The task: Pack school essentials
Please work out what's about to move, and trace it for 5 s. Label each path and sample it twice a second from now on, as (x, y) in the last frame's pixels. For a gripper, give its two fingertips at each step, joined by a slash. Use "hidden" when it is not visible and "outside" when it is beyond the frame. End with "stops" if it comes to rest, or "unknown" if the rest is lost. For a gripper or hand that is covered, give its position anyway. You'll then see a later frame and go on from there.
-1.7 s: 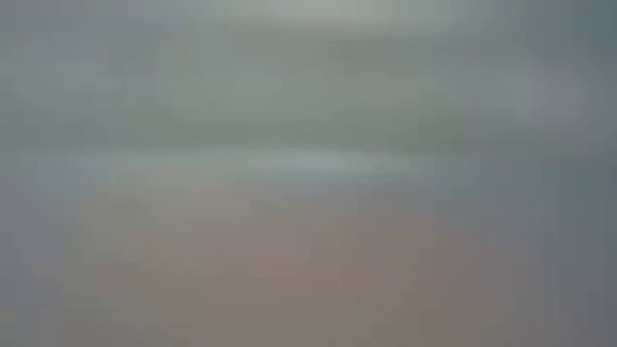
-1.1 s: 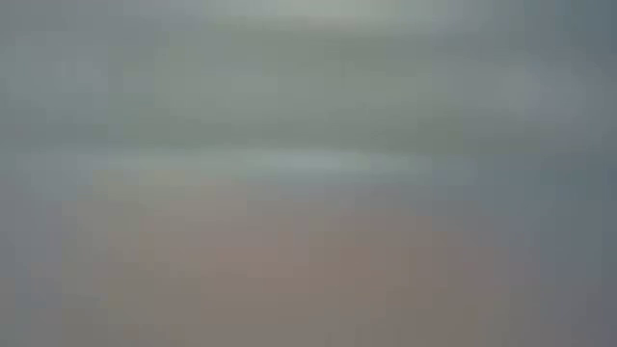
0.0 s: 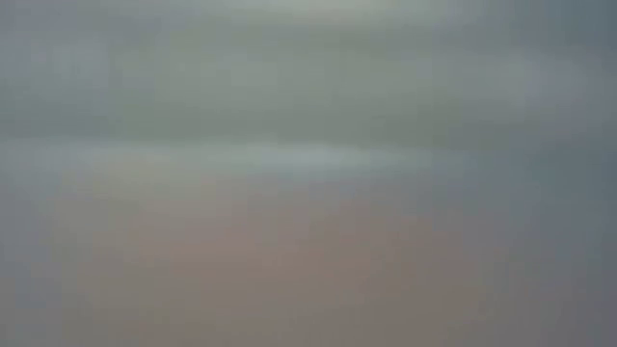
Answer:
robot's left gripper: outside outside outside (222, 1)/(222, 1) stops
robot's right gripper: (484, 38)/(484, 38) (457, 55)/(458, 58) (459, 96)/(462, 98) (453, 140)/(468, 145) (461, 184)/(477, 185) (462, 207)/(478, 206) (465, 218)/(481, 217) (465, 224)/(479, 224) (469, 229)/(481, 229) (475, 230)/(481, 230) (477, 231)/(480, 230)

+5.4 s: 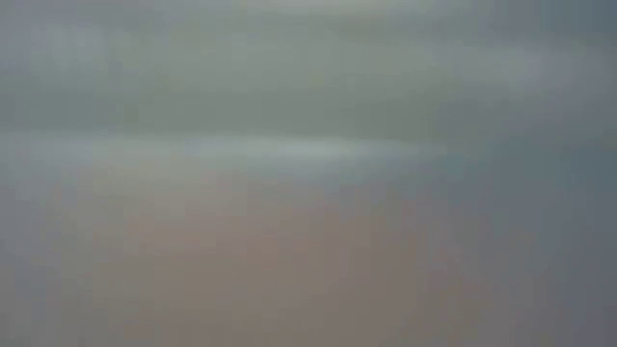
robot's left gripper: (222, 4)/(222, 4) (222, 4)/(222, 4) (222, 4)/(222, 4) (222, 4)/(222, 4) (219, 5)/(219, 5) outside outside outside outside outside outside
robot's right gripper: (475, 231)/(478, 231) (455, 219)/(457, 219) (433, 205)/(434, 205) (389, 144)/(390, 145) (383, 92)/(380, 95) (392, 65)/(389, 69) outside outside outside outside outside

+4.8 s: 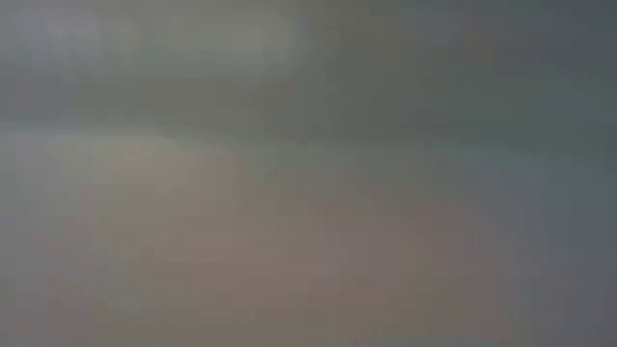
translucent plastic bin: (308, 173) (308, 173) (308, 173) (308, 173) (308, 196) (308, 221) stops
robot's right gripper: outside outside outside outside outside outside outside/(572, 150) outside outside outside (478, 23)/(491, 31)

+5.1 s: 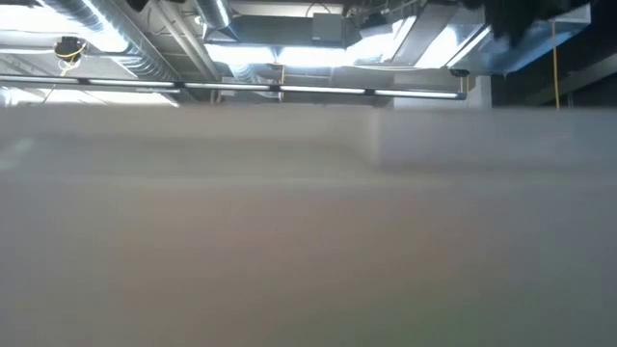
robot's right gripper: (506, 39)/(520, 46) (554, 100)/(568, 105) (591, 167)/(607, 170) (592, 173)/(606, 175) (612, 196)/outside outside outside outside outside outside (567, 211)/(572, 212)

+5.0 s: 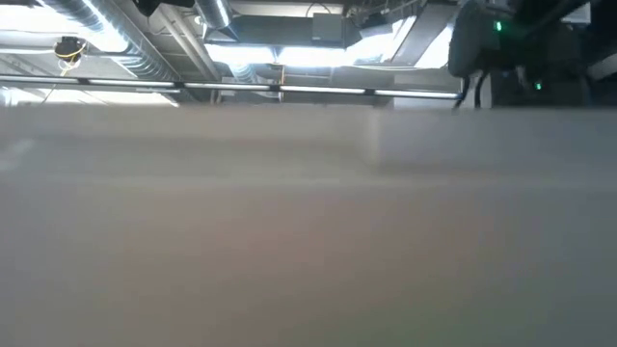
black and orange bar clamp: hidden (447, 125) (374, 74) (372, 36) (348, 63) (336, 105) (337, 117) hidden hidden hidden hidden
robot's left gripper: (191, 3)/(191, 3) (190, 5)/(190, 5) (190, 6)/(190, 6) outside outside outside stops
robot's right gripper: (567, 211)/(572, 212) (490, 123)/(491, 126) (424, 78)/(424, 82) (429, 23)/(427, 32) (468, 62)/(463, 77) (500, 151)/(492, 158) (503, 192)/(494, 196) (496, 194)/(487, 199) (515, 196)/(505, 200) (534, 195)/(522, 199) (538, 193)/(513, 202)

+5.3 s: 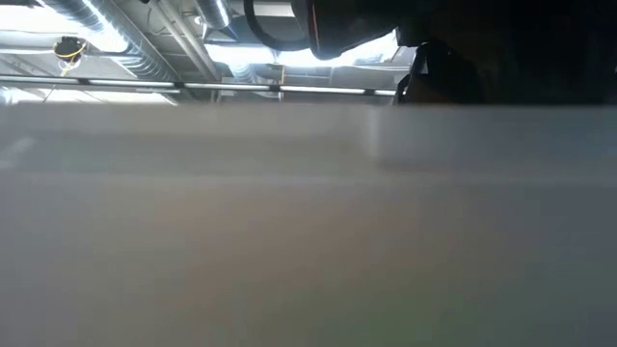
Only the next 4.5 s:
robot's left gripper: outside outside (161, 14)/(161, 14) (174, 32)/(174, 32) (184, 53)/(184, 53) (184, 61)/(184, 61) (181, 64)/(181, 64) stops
robot's right gripper: (537, 192)/(512, 201) (405, 91)/(403, 105) (321, 44)/(327, 53) (296, 80)/(300, 85) (276, 89)/(277, 91) (272, 125)/(272, 127) (275, 194)/(274, 192) (280, 208)/(279, 205) (282, 210)/(280, 205) (285, 207)/(282, 201)

